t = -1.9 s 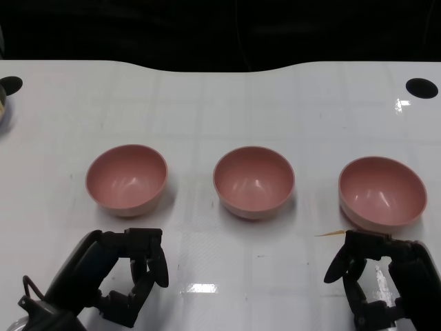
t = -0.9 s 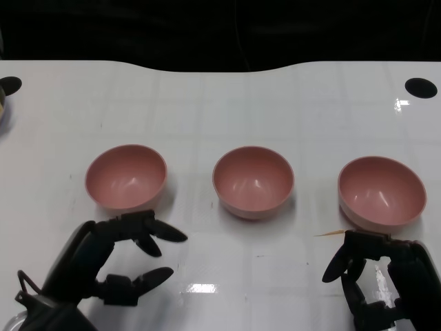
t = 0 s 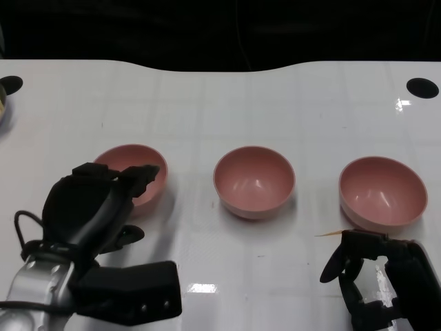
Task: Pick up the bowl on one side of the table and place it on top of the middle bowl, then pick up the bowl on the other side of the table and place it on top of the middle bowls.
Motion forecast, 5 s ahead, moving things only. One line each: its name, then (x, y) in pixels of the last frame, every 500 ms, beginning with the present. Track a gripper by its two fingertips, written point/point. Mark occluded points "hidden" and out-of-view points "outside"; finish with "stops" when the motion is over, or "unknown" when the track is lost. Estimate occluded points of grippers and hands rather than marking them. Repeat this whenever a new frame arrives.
pink bowl: (127, 180) (127, 180) (120, 179) (152, 152) (184, 125) (215, 117) (243, 120) (258, 140) (260, 160) (258, 168) (258, 175)
left gripper: (144, 234)/(159, 168) (143, 234)/(147, 185) (136, 215)/(145, 193) (166, 194)/(173, 171) (195, 172)/(202, 149) (220, 169)/(228, 147) (242, 175)/(252, 154) (255, 191)/(266, 168) (258, 205)/(267, 181) (260, 211)/(266, 184) (260, 224)/(282, 164)
right gripper: (341, 274)/(320, 281) (340, 275)/(318, 283) (338, 277)/(318, 285) (338, 277)/(317, 285) (338, 277)/(317, 285) (336, 277)/(315, 285) (334, 277)/(312, 285) stops

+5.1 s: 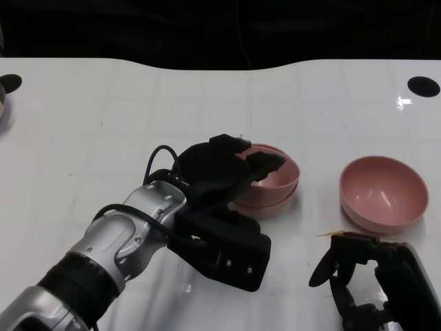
pink bowl: (382, 194) (382, 194) (382, 194) (382, 194) (382, 194) (382, 194) (382, 194) (382, 192) (382, 190) (368, 141) (325, 121)
left gripper: (260, 227)/(286, 159) (245, 228)/(273, 137) (214, 241)/(232, 142) (185, 259)/(198, 212) (145, 263)/(171, 272) (147, 261)/(165, 277) (152, 263)/(170, 279) (154, 264)/(171, 279) (156, 265)/(173, 279) (159, 267)/(175, 280) (161, 270)/(176, 284)
right gripper: (331, 277)/(309, 286) (331, 277)/(309, 286) (331, 277)/(309, 286) (332, 277)/(310, 287) (332, 272)/(306, 268) (339, 252)/(330, 192) (358, 252)/(354, 175) (360, 242)/(356, 190) (363, 233)/(358, 205) (346, 186)/(348, 161) (310, 169)/(310, 143)

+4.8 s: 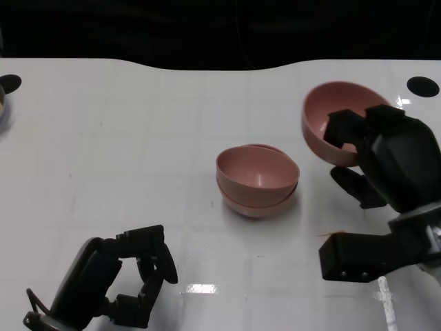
pink bowl: (349, 124) (289, 117) (267, 139) (254, 160) (258, 170) (260, 171) (259, 169) stops
right gripper: (331, 171)/(331, 146) (279, 166)/(278, 139) (263, 185)/(258, 158) (254, 203)/(231, 164) (255, 210)/(230, 158) (259, 226)/(235, 168) (256, 236)/(233, 175) (252, 239)/(231, 173) (258, 230)/(240, 156) (293, 259)/(277, 198) (329, 276)/(311, 272)

